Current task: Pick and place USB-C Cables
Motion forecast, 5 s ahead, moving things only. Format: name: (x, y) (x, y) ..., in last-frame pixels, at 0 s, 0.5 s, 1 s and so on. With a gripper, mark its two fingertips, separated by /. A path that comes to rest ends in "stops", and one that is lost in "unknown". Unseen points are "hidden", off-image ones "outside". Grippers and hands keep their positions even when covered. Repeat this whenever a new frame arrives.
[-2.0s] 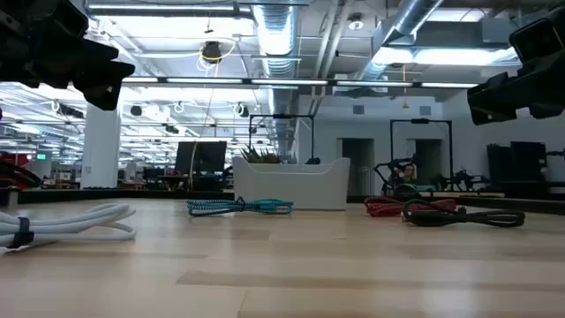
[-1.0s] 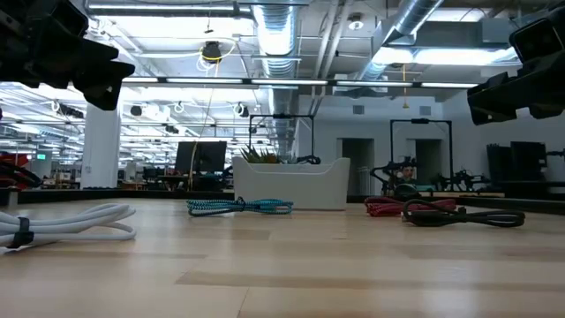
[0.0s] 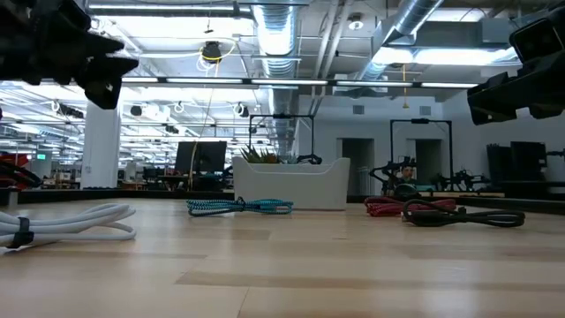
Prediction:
red coiled cable: (411, 207) (411, 207) (411, 207) (411, 207) (411, 207) (411, 207) (411, 207) (411, 207) (415, 206) (382, 154) (334, 25)
white plastic bin: (290, 185) (290, 185) (290, 185) (290, 185) (290, 185) (290, 185) (290, 185) (290, 185) (290, 185) (269, 185) (269, 185)
robot's left gripper: (137, 60)/(125, 46) (152, 72)/(151, 57) (148, 87)/(151, 73) outside (210, 27)/(217, 15) (182, 45)/(188, 26) (181, 47)/(186, 28) (181, 47)/(186, 29) (180, 49)/(185, 32) (184, 43)/(190, 25) outside
robot's right gripper: (493, 103)/(469, 110) (489, 97)/(468, 110) (476, 71)/(459, 91) outside/(453, 1) (420, 28)/(420, 45) (423, 121)/(426, 126) (444, 171)/(427, 170) (438, 208)/(418, 202) (443, 225)/(436, 223) (389, 156)/(389, 156) (329, 32)/(329, 32)

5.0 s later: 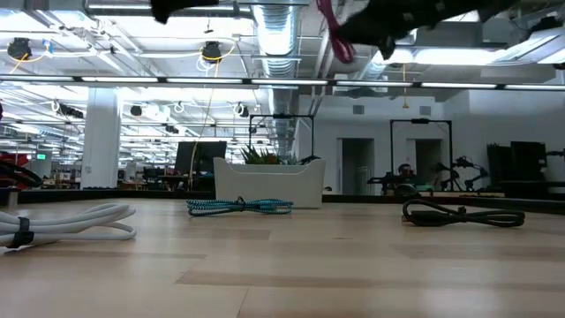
red coiled cable: (334, 25) (303, 16) (298, 7) (298, 7) (298, 6) (298, 6) (298, 6) (298, 7) (290, 15) (289, 21) (287, 27)
robot's left gripper: outside (267, 10)/outside (287, 19)/outside outside outside (301, 5)/outside outside outside (303, 6)/(303, 5) (301, 14)/(301, 13) (301, 11)/(301, 11)
robot's right gripper: (329, 32)/(329, 32) (297, 16)/(297, 16) (294, 3)/(294, 3) (294, 0)/(294, 1) outside/(294, 1) outside (294, 0)/(294, 1) (294, 1)/(294, 4) outside/(295, 17) stops

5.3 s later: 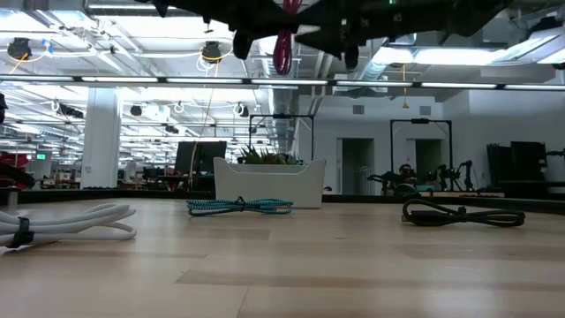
red coiled cable: (286, 30) (290, 19) (293, 13) (294, 12) (298, 20) (291, 63) (276, 126) hidden hidden hidden hidden
robot's left gripper: (297, 30)/(297, 29) (302, 15)/(302, 14) (304, 1)/(304, 0) outside (298, 20)/(300, 9) (235, 37)/(240, 16) (215, 34)/(219, 11) (212, 37)/(216, 15) (210, 40)/(214, 19) (204, 46)/(209, 25) (197, 84)/(201, 65)
robot's right gripper: (291, 22)/(295, 41) (291, 16)/(295, 35) outside/(290, 16) (286, 8)/(288, 20) (289, 27)/(289, 27) (293, 73)/(293, 73) (271, 144)/(271, 144) (278, 179)/(278, 179) (287, 194)/(288, 193) (285, 193)/(288, 191) (315, 94)/(317, 100)

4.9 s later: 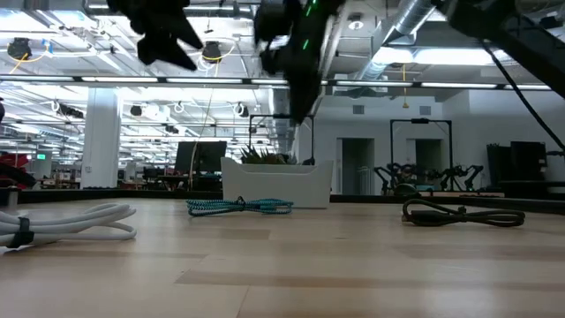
blue braided cable: (240, 207) (240, 207) (238, 207) (235, 198) (235, 153) hidden hidden hidden (229, 2) (237, 3) (240, 5)
robot's left gripper: (196, 71)/(200, 52) (204, 131)/(211, 116) (230, 183)/(241, 181) (221, 218)/(228, 221) (240, 153)/(240, 153) outside outside outside outside outside outside
robot's right gripper: (300, 118)/(303, 122) (342, 9)/(346, 23) outside outside outside (396, 4)/(404, 14) outside outside outside/(263, 0) outside outside

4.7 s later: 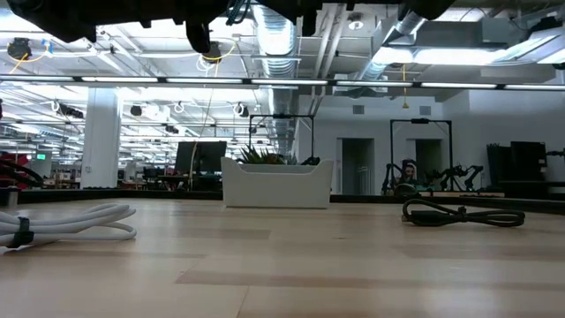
blue braided cable: (238, 4) (240, 7) (264, 11) (290, 46) (289, 117) (284, 158) (281, 171) (281, 177) hidden hidden hidden
robot's left gripper: outside outside (251, 37)/(251, 17) (223, 61)/(220, 33) (206, 74)/(200, 47) (203, 80)/(199, 54) (203, 82)/(199, 57) (203, 83)/(200, 59) (203, 83)/(200, 59) (202, 84)/(199, 61) (200, 85)/(195, 59)
robot's right gripper: outside outside outside (296, 49)/(296, 49) (274, 130)/(274, 130) (278, 169)/(278, 169) (280, 178)/(280, 178) (282, 190)/(283, 190) (279, 189)/(282, 188) (277, 188)/(284, 187) (301, 102)/(304, 107)

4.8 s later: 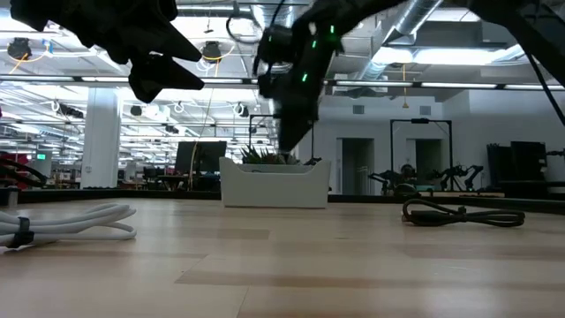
white coiled cable: (44, 226) (44, 226) (44, 226) (44, 226) (44, 226) (44, 226) (34, 223) (45, 222) (79, 218) (121, 191) hidden
robot's left gripper: (202, 85)/(199, 61) (196, 87)/(191, 60) (193, 88)/(187, 59) (99, 138)/(85, 101) (32, 180)/(2, 155) (44, 200)/(22, 192) (18, 257)/outside (24, 258)/(22, 259) (87, 248)/(87, 249) (166, 213)/(166, 214) outside
robot's right gripper: (283, 149)/(288, 150) (352, 34)/(355, 46) (456, 38)/(450, 49) (492, 85)/(483, 98) (462, 74)/(458, 89) (451, 64)/(446, 84) (448, 77)/(442, 94) (429, 91)/(427, 103) (360, 47)/(369, 73) outside/(362, 34) outside

